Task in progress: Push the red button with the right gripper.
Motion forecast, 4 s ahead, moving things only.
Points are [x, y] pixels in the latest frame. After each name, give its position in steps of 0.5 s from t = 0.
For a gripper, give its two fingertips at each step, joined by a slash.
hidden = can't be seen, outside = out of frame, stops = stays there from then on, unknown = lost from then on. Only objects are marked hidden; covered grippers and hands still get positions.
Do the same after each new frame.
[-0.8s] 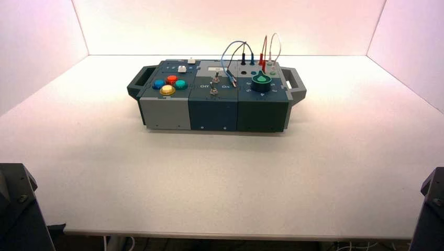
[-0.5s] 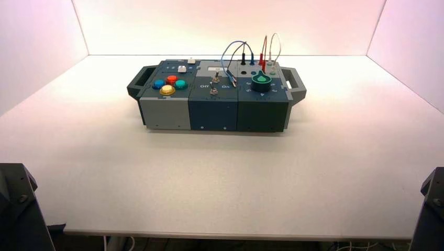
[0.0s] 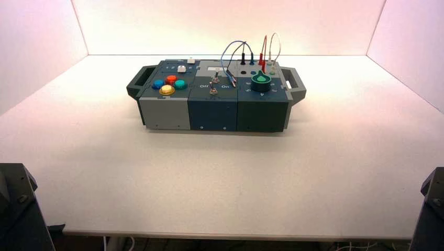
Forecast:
robot's right gripper: outside outside outside [214, 32]/[214, 32] [183, 36]/[184, 36] [167, 50]/[167, 50] [165, 70]/[165, 70] [162, 75]/[162, 75] [169, 52]/[169, 52]

